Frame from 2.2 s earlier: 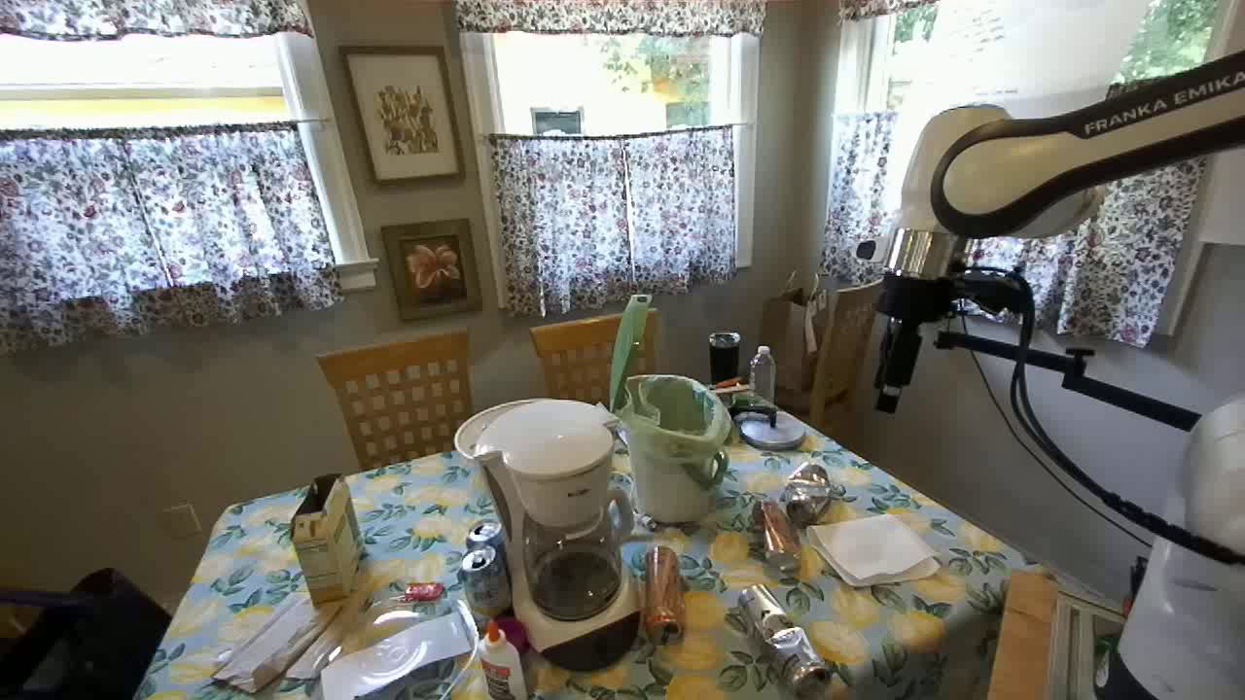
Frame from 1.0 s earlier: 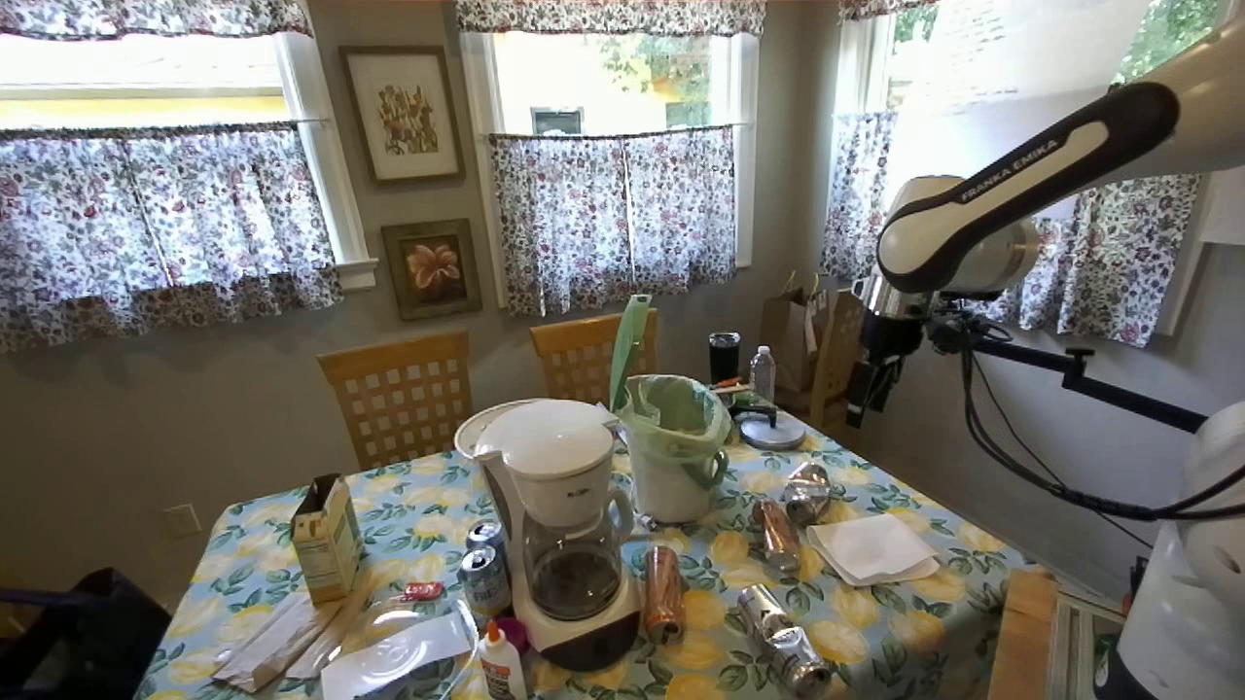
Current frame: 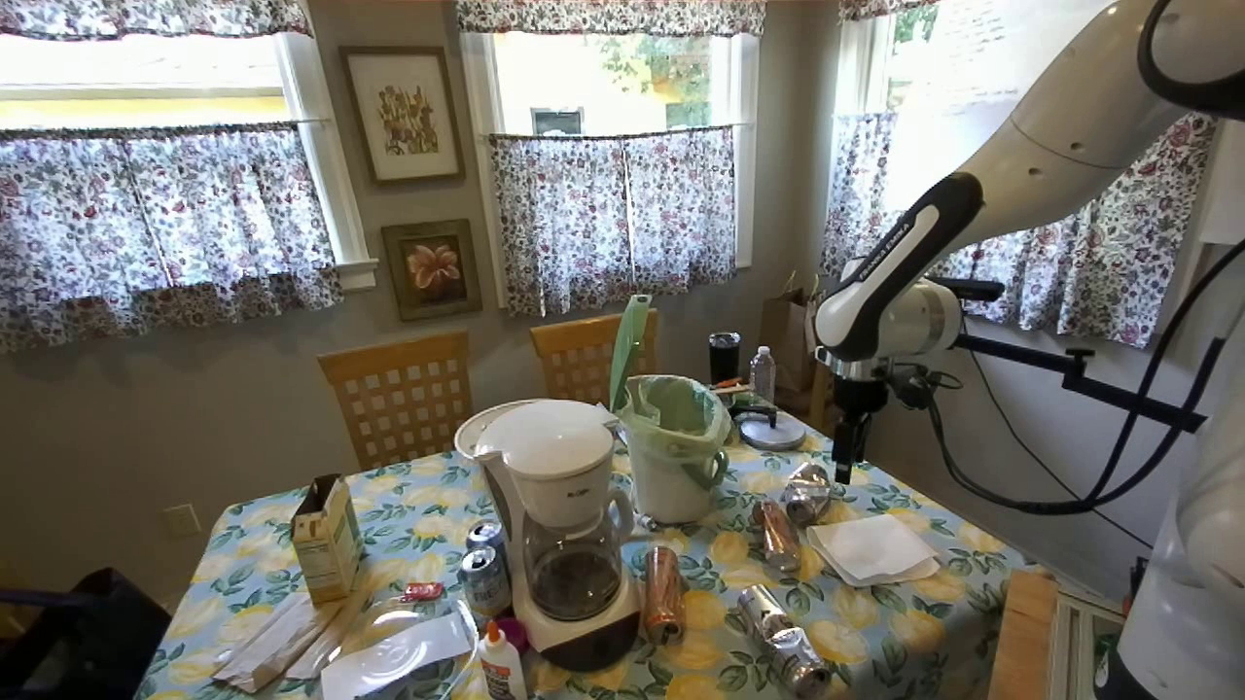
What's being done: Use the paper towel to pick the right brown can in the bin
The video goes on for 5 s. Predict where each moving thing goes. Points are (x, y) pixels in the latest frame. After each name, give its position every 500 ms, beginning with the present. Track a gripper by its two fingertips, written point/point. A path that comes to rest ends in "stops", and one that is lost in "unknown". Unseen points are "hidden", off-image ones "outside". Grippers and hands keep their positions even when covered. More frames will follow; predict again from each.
white paper towel: (871, 550) (871, 550) (871, 550) (871, 550) (871, 550) (873, 549) (874, 546) (871, 544) (871, 539) (865, 525) (832, 502)
gripper: (858, 461)/(844, 481) (859, 475)/(847, 496) (845, 494)/(828, 515) (841, 504)/(820, 526) (843, 512)/(820, 534) (835, 518)/(818, 537) (825, 530)/(820, 536) (818, 533)/(818, 533) (822, 529)/(821, 529) (815, 508)/(815, 509) (783, 483)/(782, 483)

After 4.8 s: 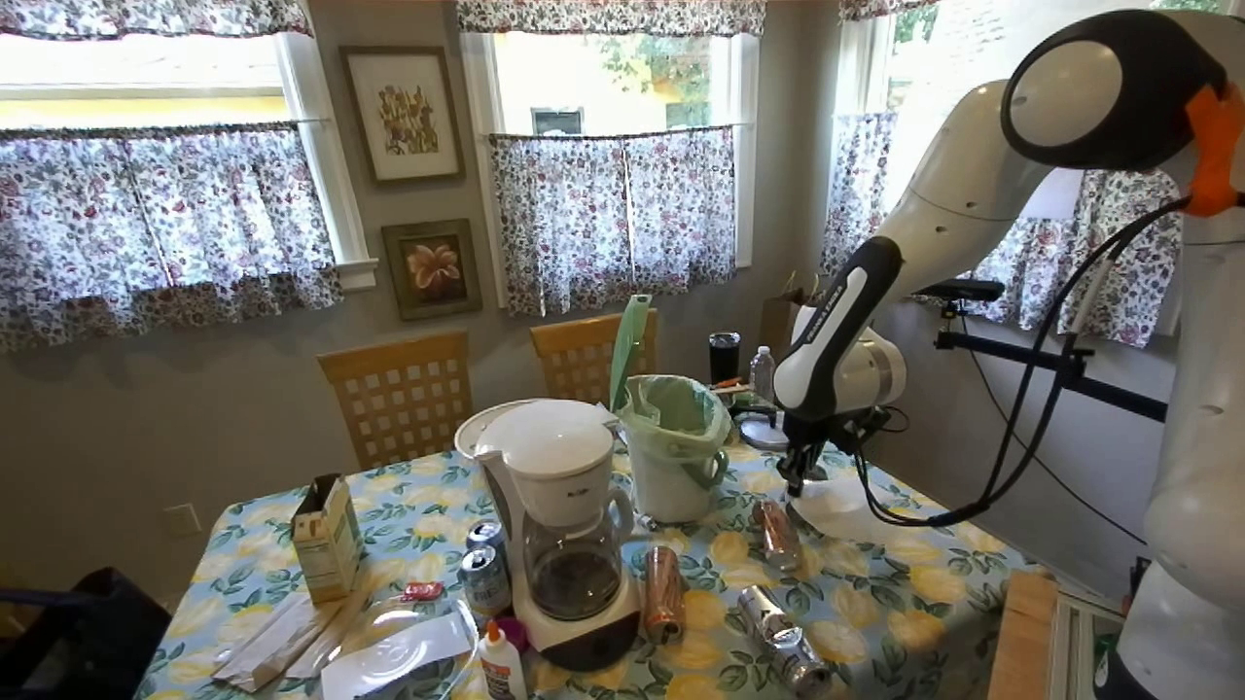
white paper towel: (846, 511) (812, 490) (794, 492) (790, 500) (785, 509) (782, 517) stops
gripper: (796, 493)/(796, 494) (767, 468)/(766, 469) (751, 472)/(751, 472) (748, 491)/(747, 491) (739, 495)/(738, 496) (735, 498)/(734, 499) (738, 493)/(726, 503) (741, 489)/(713, 505) (749, 494)/(711, 504) (779, 499)/(738, 511) (785, 500)/(743, 512)

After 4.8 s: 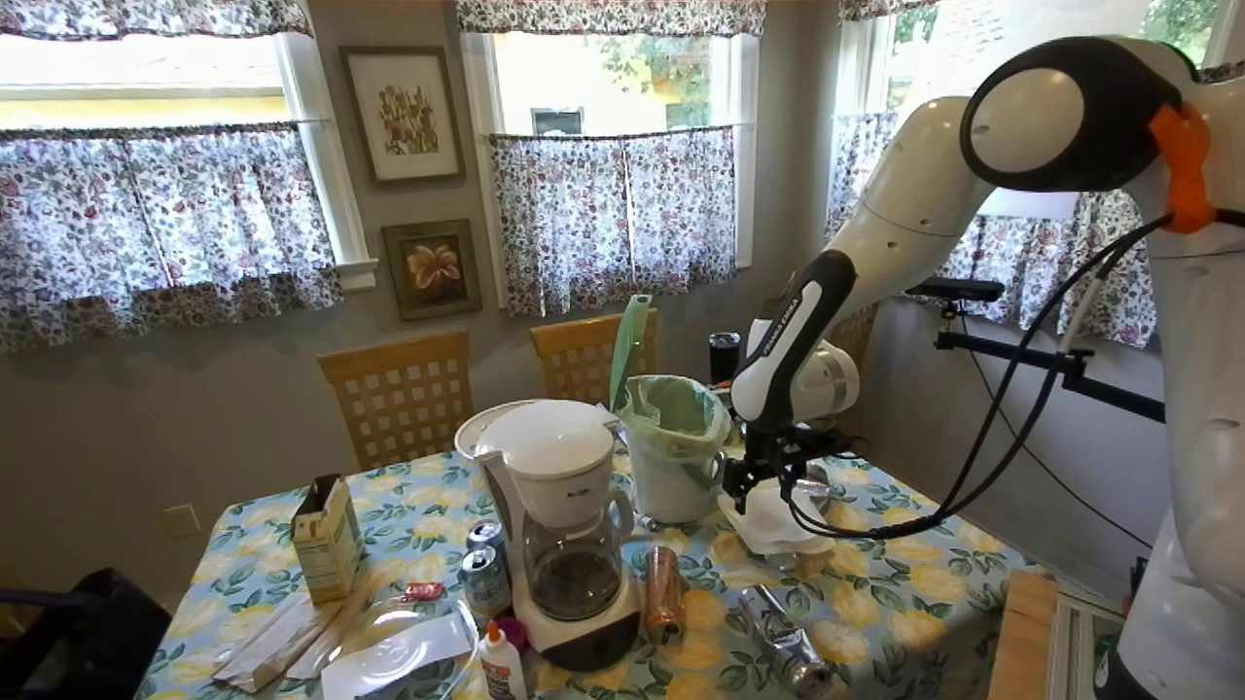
white paper towel: (776, 521) (776, 521) (778, 524) (775, 530) (775, 533) (775, 533) (775, 525) (775, 511) (776, 498) (781, 458) (792, 414)
brown can: (776, 535) (776, 535) (776, 535) (776, 536) (774, 538) (771, 537) (769, 529) (771, 514) (774, 500) (779, 459) (792, 413)
gripper: (784, 499)/(743, 510) (786, 505)/(744, 517) (789, 514)/(748, 527) (787, 520)/(747, 535) (785, 528)/(750, 545) (776, 539)/(760, 547) (763, 539)/(762, 540) (760, 538)/(759, 538) (768, 513)/(767, 514) (774, 471)/(773, 471) (783, 419)/(782, 419)

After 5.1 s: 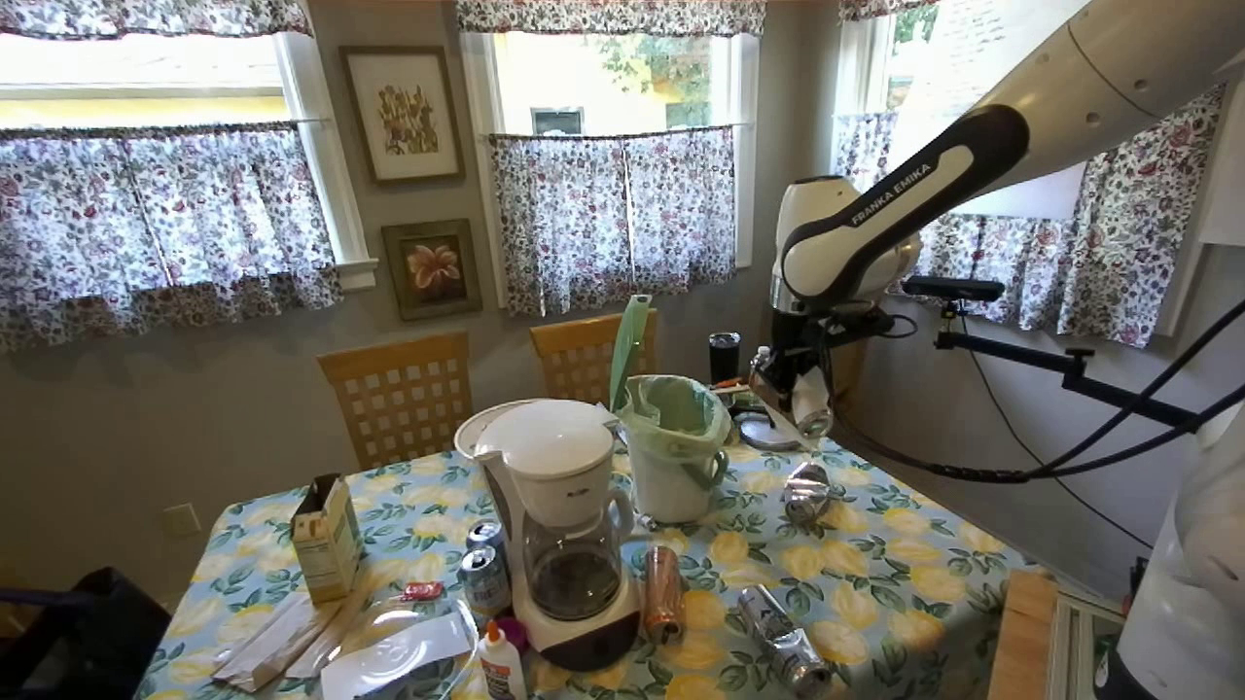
white paper towel: (796, 402) (796, 382) (780, 362) (774, 363) (761, 356) (734, 356) (714, 362) (705, 365) (696, 369) stops
brown can: (796, 401) (794, 378) (776, 356) (770, 356) (757, 348) (730, 348) (710, 352) (702, 356) (694, 361) (688, 364) (687, 368)
gripper: (787, 409)/(786, 409) (789, 384)/(788, 384) (769, 365)/(769, 365) (762, 365)/(762, 366) (754, 356)/(754, 356) (725, 354)/(724, 354) (705, 360)/(705, 361) (694, 364)/(694, 364) (686, 365)/(685, 365) stops

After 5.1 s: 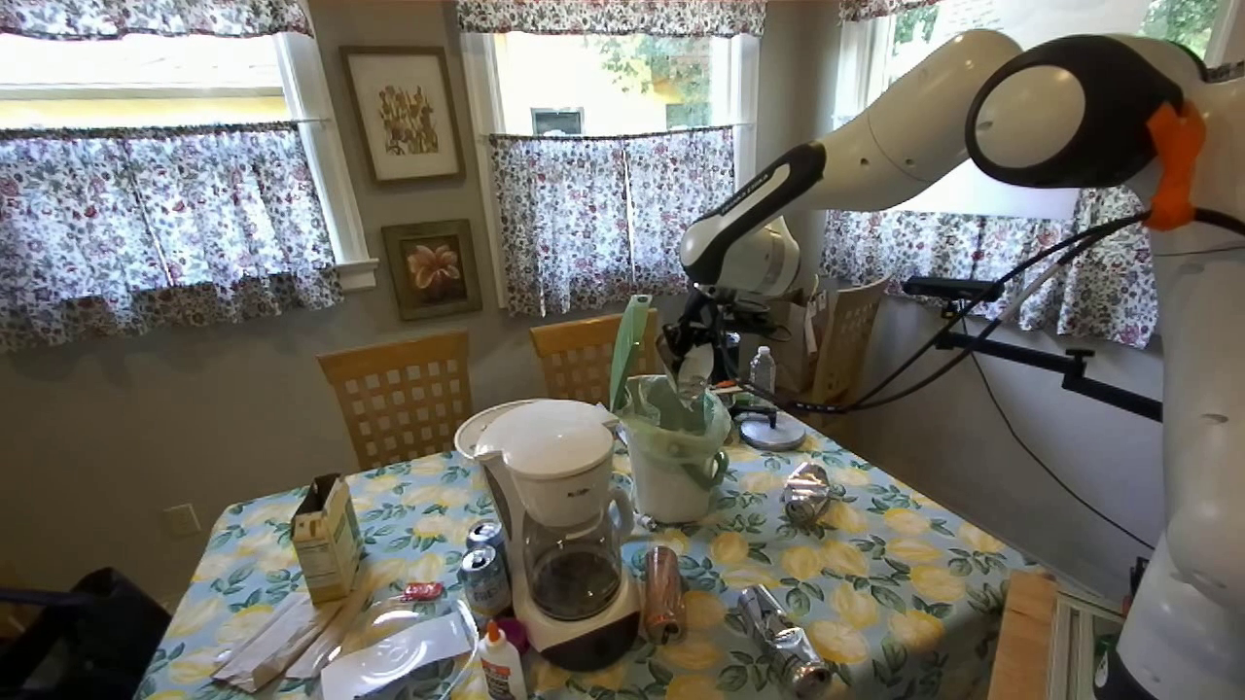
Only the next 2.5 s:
white paper towel: (689, 375) (687, 403) (674, 412) (665, 418) stops
gripper: (681, 369)/(678, 369) (690, 365)/(666, 364) (697, 365)/(659, 361) (712, 366)/(671, 362) (757, 362)/(715, 368) (774, 368)/(734, 377)

